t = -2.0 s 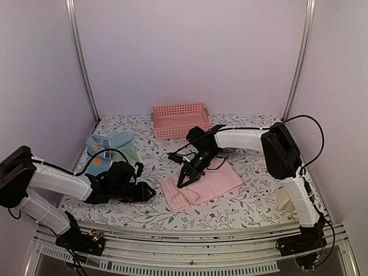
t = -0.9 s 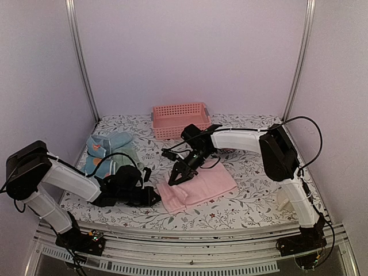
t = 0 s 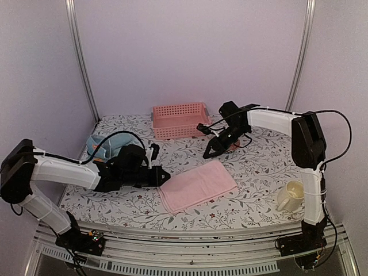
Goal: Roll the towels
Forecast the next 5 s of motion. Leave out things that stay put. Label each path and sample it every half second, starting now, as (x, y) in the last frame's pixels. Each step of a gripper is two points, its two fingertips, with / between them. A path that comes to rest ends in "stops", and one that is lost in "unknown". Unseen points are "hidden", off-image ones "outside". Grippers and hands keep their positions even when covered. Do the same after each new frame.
pink towel: (197, 186) (197, 187) (188, 193) (188, 193) (188, 193) (184, 194) (181, 193) (184, 191) (190, 183) stops
robot's left gripper: (169, 177)/(170, 177) (175, 193)/(175, 193) (165, 173)/(165, 173) (187, 185)/(187, 185) (198, 219)/(198, 219) (173, 213)/(173, 214) (158, 170)/(161, 170) (183, 169)/(185, 170) (188, 163)/(192, 164) (165, 156)/(177, 161) (158, 177)/(166, 184)
robot's right gripper: (204, 158)/(206, 156) (213, 174)/(215, 171) (211, 200)/(213, 197) (218, 182)/(219, 180) (220, 180)/(221, 177) (221, 181)/(223, 178) (226, 141)/(236, 125) (228, 151)/(235, 136) (230, 158)/(233, 145) (227, 188)/(225, 173) (213, 208)/(209, 196)

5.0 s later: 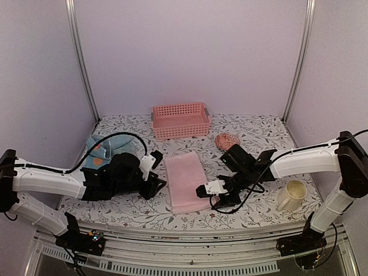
robot's left gripper: (158, 177)/(166, 184) (163, 197)/(169, 206) (180, 208)/(183, 217) (186, 212)/(188, 220) (189, 215)/(189, 215) (186, 210)/(186, 210) (186, 214)/(186, 214) (187, 213)/(187, 213) (187, 213)/(187, 213) (175, 211)/(178, 215) (189, 212)/(191, 222)
robot's right gripper: (213, 208)/(209, 196) (210, 211)/(207, 203) (206, 211)/(206, 209) (210, 211)/(209, 211) (211, 212)/(211, 211) (210, 209)/(210, 208) (215, 204)/(214, 204) (211, 216)/(209, 209) (203, 213)/(203, 210) (202, 214)/(202, 213) (203, 215)/(203, 215)

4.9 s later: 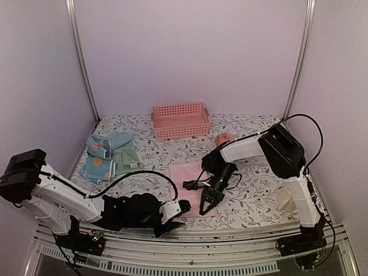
pink towel: (190, 190) (190, 190) (197, 191) (197, 192) (194, 194) stops
robot's left gripper: (181, 216)/(184, 225) (193, 213)/(194, 219) (201, 216)/(201, 217) (203, 214)/(203, 214) (201, 215)/(201, 215) (176, 197)/(179, 200) (182, 209)/(184, 216) (194, 214)/(196, 222) (196, 217)/(197, 218) (197, 211)/(197, 212) (196, 211)/(196, 211)
robot's right gripper: (203, 214)/(203, 214) (204, 215)/(203, 215) (218, 190)/(216, 185) (221, 215)/(218, 205) (209, 214)/(208, 210) (207, 220)/(206, 218) (205, 218)/(205, 217) (206, 218)/(205, 218) (215, 199)/(213, 194) (221, 212)/(218, 201) (206, 213)/(204, 204)

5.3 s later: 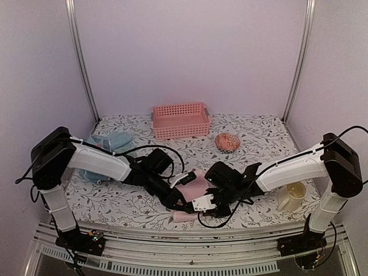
pink towel: (192, 197) (190, 200) (189, 201) (194, 201) (200, 201) (200, 202) (198, 203) (197, 203) (199, 201) (202, 203) (206, 204)
robot's left gripper: (187, 207)/(189, 210) (164, 196)/(167, 203) (188, 209)/(190, 219) (191, 214)/(191, 216) (201, 214)/(201, 215) (202, 214)/(203, 215) (191, 205)/(195, 210) (184, 206)/(188, 218) (193, 204)/(196, 218) (200, 208)/(200, 212) (204, 216)/(205, 219)
robot's right gripper: (204, 215)/(203, 211) (200, 216)/(200, 215) (199, 217)/(199, 216) (202, 215)/(202, 213) (228, 197)/(226, 189) (216, 217)/(212, 203) (209, 217)/(207, 213) (204, 207)/(204, 206) (207, 208)/(207, 208) (212, 206)/(210, 203) (228, 170)/(226, 163)

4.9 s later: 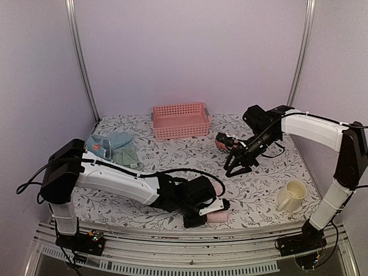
pink towel: (206, 204) (207, 205) (206, 205) (203, 205) (200, 204) (201, 205) (202, 205) (202, 205) (203, 205) (201, 205) (195, 205)
robot's left gripper: (203, 217)/(204, 220) (207, 213)/(208, 214) (207, 212)/(208, 213) (193, 202)/(197, 207) (177, 199)/(182, 210) (198, 199)/(200, 213) (203, 206)/(204, 214) (205, 208)/(206, 212) (204, 203)/(205, 205) (203, 202)/(204, 203) (180, 193)/(184, 198)
robot's right gripper: (227, 176)/(225, 169) (232, 189)/(228, 175) (220, 219)/(216, 204) (212, 213)/(211, 209) (207, 208)/(207, 206) (210, 211)/(209, 210) (210, 211)/(209, 210) (229, 192)/(225, 183) (221, 208)/(218, 196) (212, 211)/(210, 200) (205, 209)/(203, 204)

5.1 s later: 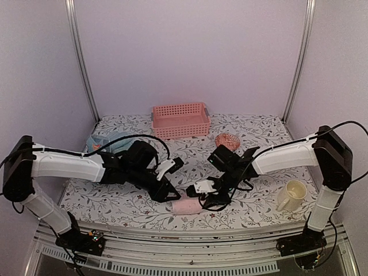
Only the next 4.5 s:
pink towel: (194, 205) (194, 204) (193, 204) (194, 202) (197, 200) (201, 194) (197, 183) hidden hidden hidden
robot's left gripper: (176, 192)/(180, 199) (180, 203)/(185, 216) (191, 200)/(192, 214) (197, 199)/(197, 213) (201, 195)/(201, 208) (203, 193)/(204, 200) (195, 185)/(196, 192) (194, 164)/(197, 171) (185, 137)/(188, 142) (172, 106)/(176, 109)
robot's right gripper: (204, 208)/(202, 203) (202, 205)/(201, 203) (204, 204)/(203, 202) (205, 204)/(205, 202) (208, 200)/(208, 200) (214, 195)/(213, 193) (246, 168)/(247, 162) (245, 169)/(246, 163) stops

